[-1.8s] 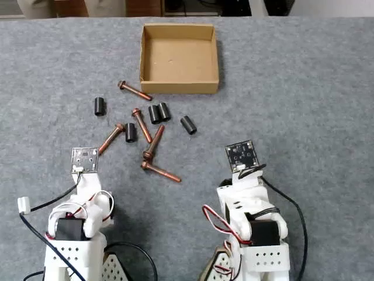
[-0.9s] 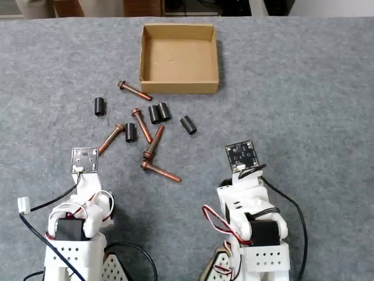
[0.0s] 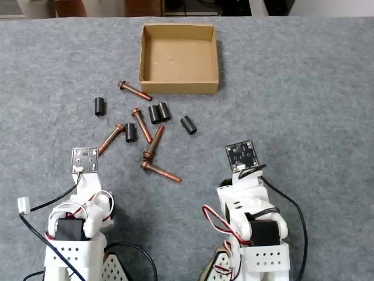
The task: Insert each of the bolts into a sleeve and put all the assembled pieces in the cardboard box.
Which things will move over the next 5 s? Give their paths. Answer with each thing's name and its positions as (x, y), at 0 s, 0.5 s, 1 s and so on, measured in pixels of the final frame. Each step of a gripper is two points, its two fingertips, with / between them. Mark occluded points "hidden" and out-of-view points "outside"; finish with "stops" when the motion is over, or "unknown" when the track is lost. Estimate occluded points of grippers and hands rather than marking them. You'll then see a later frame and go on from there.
left gripper: (92, 202)/(97, 203) (92, 202)/(97, 203) (92, 202)/(97, 203) (92, 202)/(97, 203) (92, 202)/(97, 203) (92, 202)/(97, 203) (92, 202)/(97, 203) (92, 202)/(97, 203) (82, 180)/(87, 181) (83, 154)/(89, 155) (99, 142)/(110, 148)
right gripper: (237, 192)/(242, 191) (237, 192)/(242, 191) (230, 179)/(236, 177) (228, 140)/(235, 137) (214, 122)/(225, 116) (202, 123)/(215, 116) (192, 127)/(206, 119) (182, 131)/(197, 122) (186, 123)/(197, 117) (214, 124)/(225, 118) (229, 154)/(240, 148)

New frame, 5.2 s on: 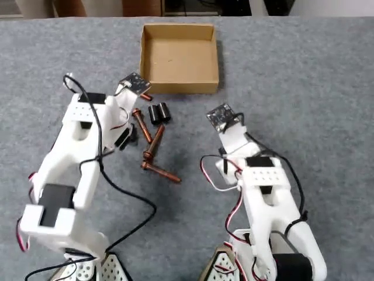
black sleeve: hidden hidden hidden hidden hidden hidden hidden (183, 130) (172, 137) hidden (172, 137)
copper bolt: hidden (110, 139) (110, 139) (110, 139) hidden hidden (76, 119) (84, 96) (143, 96) (177, 111) (167, 105)
left gripper: (106, 137)/(119, 146) (103, 124)/(118, 135) (99, 125)/(114, 138) (109, 132)/(119, 140) (110, 128)/(116, 133) (96, 113)/(102, 118) (77, 112)/(84, 114) (80, 93)/(90, 93) (136, 89)/(149, 91) (172, 101)/(182, 106) (161, 96)/(173, 100)
right gripper: (233, 167)/(244, 161) (237, 163)/(248, 157) (237, 163)/(248, 157) (237, 163)/(248, 157) (236, 162)/(247, 156) (233, 159)/(244, 154) (211, 158)/(223, 151) (175, 135)/(188, 129) (164, 143)/(178, 137) stops

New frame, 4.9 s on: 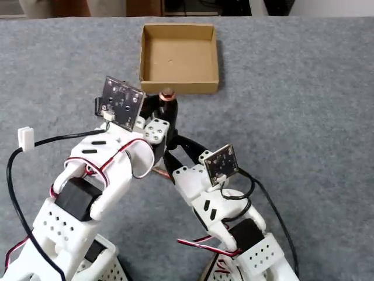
black sleeve: (172, 137) (172, 137) hidden hidden hidden (185, 130) (193, 93) (194, 61) (188, 47) (184, 49) (182, 51)
copper bolt: (168, 105) (167, 106) (171, 114) (169, 119) (171, 138) (185, 128) (193, 91) (194, 60) (188, 47) (184, 47) (181, 49)
left gripper: (162, 97)/(173, 100) (161, 97)/(172, 100) (166, 104)/(177, 109) (163, 107)/(175, 114) (162, 121)/(189, 129) (123, 87)/(132, 91) (91, 102)/(98, 102) (72, 111)/(78, 110) (72, 111)/(78, 110) (72, 112)/(79, 111) (77, 117)/(83, 117)
right gripper: (164, 143)/(178, 137) (164, 144)/(178, 137) (164, 144)/(178, 138) (164, 144)/(178, 138) (164, 145)/(178, 139) (176, 134)/(191, 128) (185, 97)/(200, 93) (186, 66)/(202, 64) (181, 51)/(197, 49) (180, 48)/(197, 46) (179, 43)/(198, 41)

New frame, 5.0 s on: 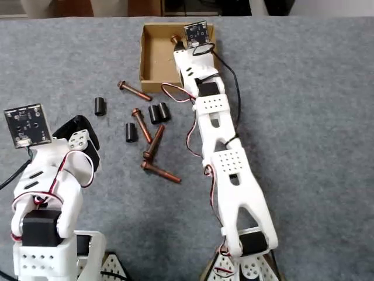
left gripper: (77, 117)/(83, 117) (85, 122)/(92, 121) (82, 128)/(89, 127) (61, 136)/(68, 134) (44, 145)/(50, 143) (43, 152)/(50, 150) (43, 159)/(49, 156) (43, 159)/(49, 156) (42, 159)/(49, 156) (59, 155)/(67, 151) (99, 141)/(111, 136)
right gripper: (179, 43)/(198, 41) (195, 48)/(213, 45) (193, 66)/(210, 62) (166, 104)/(183, 98) (139, 132)/(156, 126) (131, 133)/(148, 128) (123, 134)/(140, 129) (127, 133)/(141, 129) (127, 121)/(139, 118) (151, 72)/(165, 69) (228, 19)/(248, 17)

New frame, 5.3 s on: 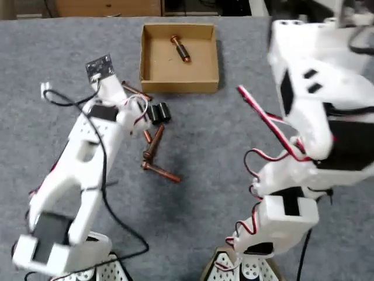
black sleeve: (295, 8) (328, 6) (328, 6) (328, 6) (353, 12) (348, 42) (307, 87) (271, 93) (235, 99) (199, 105) (198, 122)
copper bolt: (141, 125) (141, 125) (140, 127) (138, 130) (147, 123) (147, 105) (139, 97) (134, 100) (129, 104) (123, 107) (118, 103)
left gripper: (122, 130)/(137, 125) (128, 126)/(146, 122) (130, 125)/(143, 122) (133, 124)/(141, 123) (143, 117)/(150, 116) (143, 99)/(150, 98) (134, 92)/(143, 91) (129, 95)/(137, 93) (123, 98)/(132, 96) (118, 101)/(127, 99) (113, 98)/(123, 97)
right gripper: (283, 12)/(307, 11) (315, 4)/(340, 6) (315, 4)/(340, 6) (316, 4)/(341, 6) (337, 7)/(368, 10) (331, 40)/(363, 44) (294, 89)/(318, 91) (260, 96)/(281, 96) (226, 103)/(244, 101) (192, 111)/(207, 105) (190, 125)/(206, 120)

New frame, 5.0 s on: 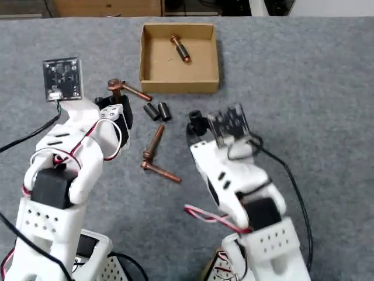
black sleeve: (198, 122) (186, 134) (176, 132) (176, 132) (169, 138) (170, 137) (170, 137) (171, 137) hidden hidden hidden
copper bolt: (118, 103) (117, 99) (135, 91) (162, 95) (168, 91) (166, 97) (164, 106) (166, 106) (169, 105) (169, 113) (168, 122)
left gripper: (113, 98)/(123, 97) (112, 94)/(122, 93) (130, 88)/(140, 89) (157, 90)/(168, 93) (163, 84)/(175, 87) (161, 91)/(172, 94) (159, 98)/(171, 102) (161, 99)/(173, 102) (164, 98)/(175, 101) (163, 102)/(176, 106) (161, 108)/(177, 113)
right gripper: (190, 125)/(206, 120) (178, 136)/(193, 130) (168, 134)/(183, 128) (168, 134)/(183, 128) (161, 140)/(175, 133) stops

